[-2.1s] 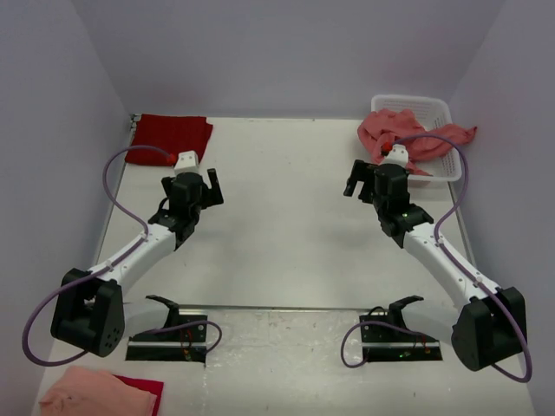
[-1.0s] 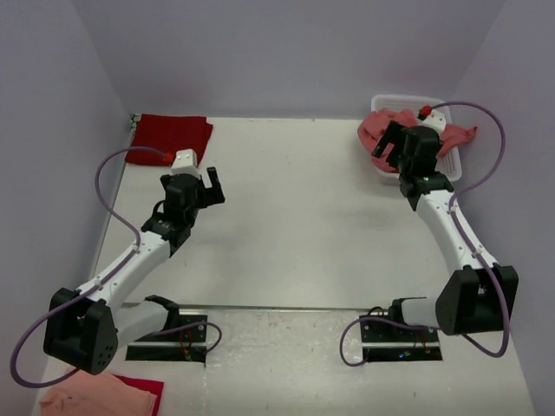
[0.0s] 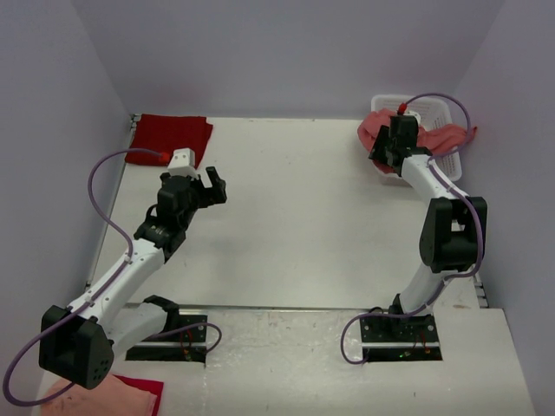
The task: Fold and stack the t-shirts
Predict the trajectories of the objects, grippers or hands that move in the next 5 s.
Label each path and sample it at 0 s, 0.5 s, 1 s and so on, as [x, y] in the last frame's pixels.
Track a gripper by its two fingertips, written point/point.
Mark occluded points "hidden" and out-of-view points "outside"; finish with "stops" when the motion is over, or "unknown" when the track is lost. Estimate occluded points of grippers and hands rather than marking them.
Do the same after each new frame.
salmon-pink t-shirt: [406, 140] [406, 140] [400, 129] [390, 111] [357, 180] [328, 230] [307, 193] [302, 170] [305, 174] stops
robot's left gripper: [194, 185]/[224, 182] [195, 185]/[224, 182] [196, 189]/[225, 185] [201, 195]/[229, 189] [197, 194]/[225, 186] [199, 188]/[227, 181] [209, 190]/[235, 188] [227, 214]/[250, 214] [240, 211]/[263, 209] [246, 213]/[263, 211] [253, 215]/[258, 214]
robot's right gripper: [376, 154]/[390, 159] [381, 156]/[382, 156] [389, 130]/[389, 130] [395, 49]/[395, 49] [412, 93]/[412, 93] [348, 125]/[348, 125] [308, 85]/[308, 85] [324, 86]/[324, 86] [326, 100]/[326, 100] [331, 98]/[331, 98] [333, 98]/[333, 98]

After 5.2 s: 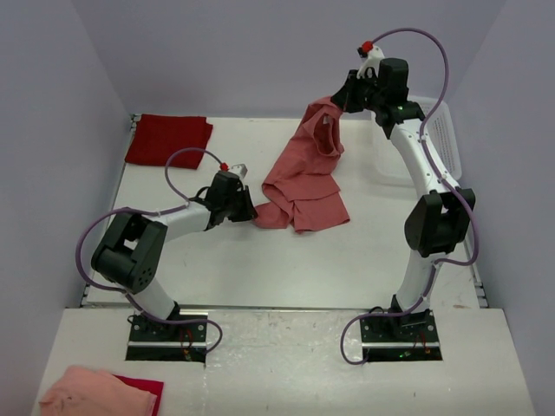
salmon-pink t-shirt: [306, 177] [296, 185] [289, 193] [285, 199] [285, 198] [285, 198] [285, 198] [285, 198] [285, 198] [285, 197] [283, 193]
robot's left gripper: [255, 215]/[257, 215] [247, 217]/[247, 217] [222, 220]/[222, 220] [225, 225]/[225, 225] [228, 223]/[228, 223] [228, 222]/[228, 222] [228, 221]/[228, 221] [229, 222]/[229, 222] [229, 225]/[229, 225] [227, 230]/[227, 230] [206, 186]/[206, 186]
robot's right gripper: [333, 98]/[333, 98] [336, 102]/[336, 102] [330, 118]/[346, 118] [315, 171]/[335, 173] [311, 209]/[318, 212] [305, 214]/[312, 217] [307, 216]/[313, 219] [309, 220]/[310, 220] [313, 216]/[313, 216] [319, 167]/[319, 167] [368, 101]/[368, 101]

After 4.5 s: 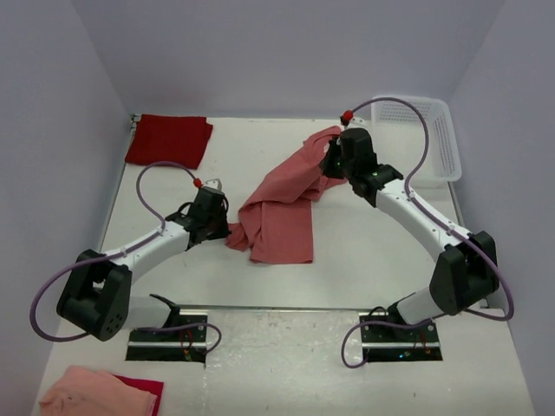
salmon-pink t-shirt: [285, 197] [283, 193] [295, 211] [309, 230] [274, 272] [278, 243] [280, 219] [276, 219] [272, 218] [274, 216] [291, 187]
robot's left gripper: [227, 230]/[227, 230] [202, 181]/[202, 181] [144, 152]/[144, 152] [68, 144]/[68, 144] [44, 133]/[44, 133] [182, 132]/[182, 132] [191, 156]/[191, 156] [185, 152]/[185, 152] [169, 154]/[169, 154] [174, 153]/[174, 153] [165, 108]/[165, 108]
robot's right gripper: [321, 163]/[321, 163] [371, 96]/[371, 96] [423, 74]/[423, 74] [531, 178]/[531, 178] [548, 239]/[548, 239] [383, 43]/[383, 43] [342, 93]/[342, 93] [346, 94]/[346, 94] [348, 110]/[348, 110] [350, 96]/[350, 96] [378, 75]/[378, 75]

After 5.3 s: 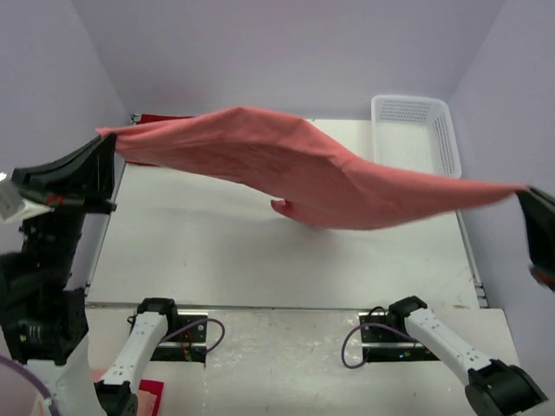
salmon-pink t-shirt: [302, 169] [275, 229] [267, 165] [273, 78] [272, 180] [276, 213] [275, 216] stops
robot's left gripper: [111, 130]/[111, 130] [131, 79]/[131, 79] [174, 29]/[174, 29] [148, 46]/[148, 46] [180, 202]/[180, 202] [176, 222]/[176, 222] [160, 224]/[160, 224] [158, 219]/[158, 219] [163, 215]/[163, 215] [167, 213]/[167, 213] [173, 208]/[173, 208]
robot's right gripper: [523, 177]/[523, 177] [471, 120]/[471, 120] [361, 16]/[361, 16] [388, 54]/[388, 54] [357, 221]/[357, 221] [368, 239]/[368, 239] [365, 239]/[365, 239] [363, 235]/[363, 235] [356, 230]/[356, 230] [351, 222]/[351, 222] [351, 216]/[351, 216]

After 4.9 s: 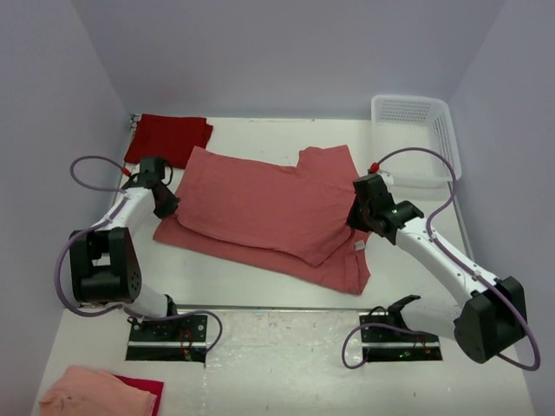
robot's left gripper: [172, 211]/[172, 211] [176, 205]/[176, 205] [177, 205]/[177, 205] [171, 202]/[176, 197] [166, 198]/[177, 188] [175, 198]/[181, 194] [177, 198]/[182, 193] [177, 200]/[182, 197] [179, 201]/[179, 201] stops
robot's right gripper: [350, 220]/[350, 220] [351, 211]/[351, 211] [349, 209]/[349, 209] [353, 204]/[353, 204] [340, 192]/[362, 199] [333, 188]/[350, 192] [336, 192]/[353, 196] [336, 192]/[353, 195] [335, 206]/[350, 209] [336, 218]/[349, 222] [345, 210]/[354, 214]

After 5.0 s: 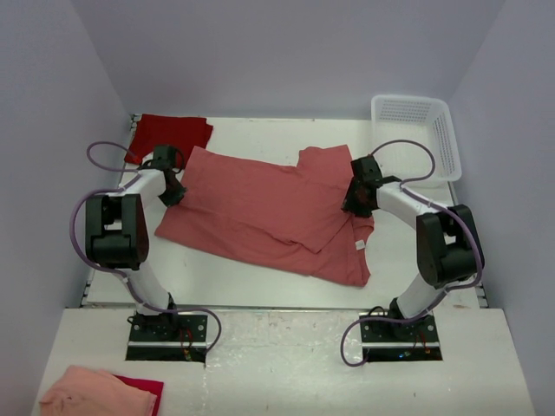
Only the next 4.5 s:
robot's right gripper: [346, 210]/[355, 214] [344, 212]/[351, 215] [343, 210]/[347, 211] [346, 210]/[346, 210] [345, 203]/[345, 203] [342, 205]/[342, 205] [312, 224]/[318, 225] [306, 244]/[315, 245] [303, 250]/[311, 251] [306, 249]/[309, 249]

